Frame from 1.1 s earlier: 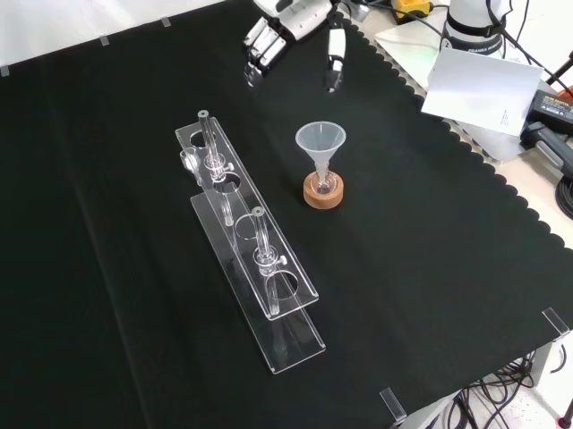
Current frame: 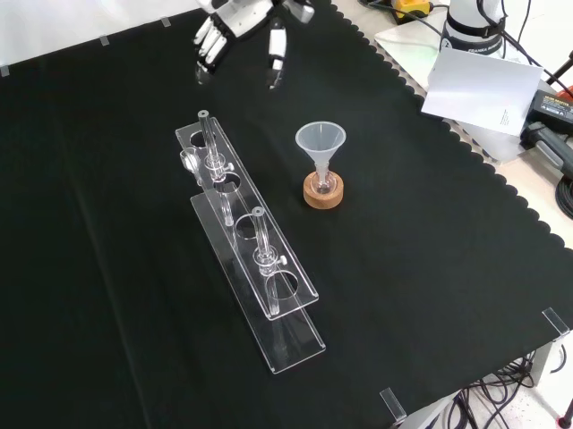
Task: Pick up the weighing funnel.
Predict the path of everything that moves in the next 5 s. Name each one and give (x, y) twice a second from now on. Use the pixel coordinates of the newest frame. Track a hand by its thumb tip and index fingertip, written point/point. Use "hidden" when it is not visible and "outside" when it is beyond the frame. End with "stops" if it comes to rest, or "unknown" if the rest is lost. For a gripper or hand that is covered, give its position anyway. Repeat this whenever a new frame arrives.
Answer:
white five-fingered robot hand: (271, 88)/(201, 83) (245, 109)/(180, 108) (231, 127)/(170, 128) (228, 139)/(168, 139) (226, 145)/(166, 146) (224, 152)/(165, 154) (220, 156)/(162, 157) (219, 156)/(161, 158) (219, 159)/(162, 161) (219, 160)/(164, 163) (219, 162)/(166, 166)

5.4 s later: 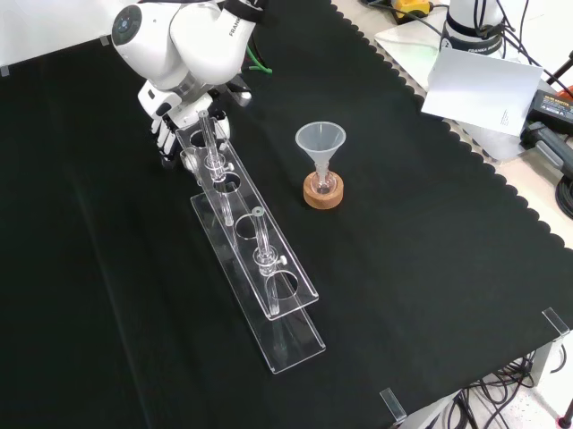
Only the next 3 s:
clear glass weighing funnel: (192, 164) (199, 160) (201, 152) (201, 138) (204, 123) (209, 109) (219, 97)
white five-fingered robot hand: (218, 164)/(167, 168) (217, 161)/(177, 160) (216, 153)/(180, 150) (217, 139)/(180, 136) (221, 123)/(184, 120) (227, 111)/(190, 106) (240, 99)/(201, 94)

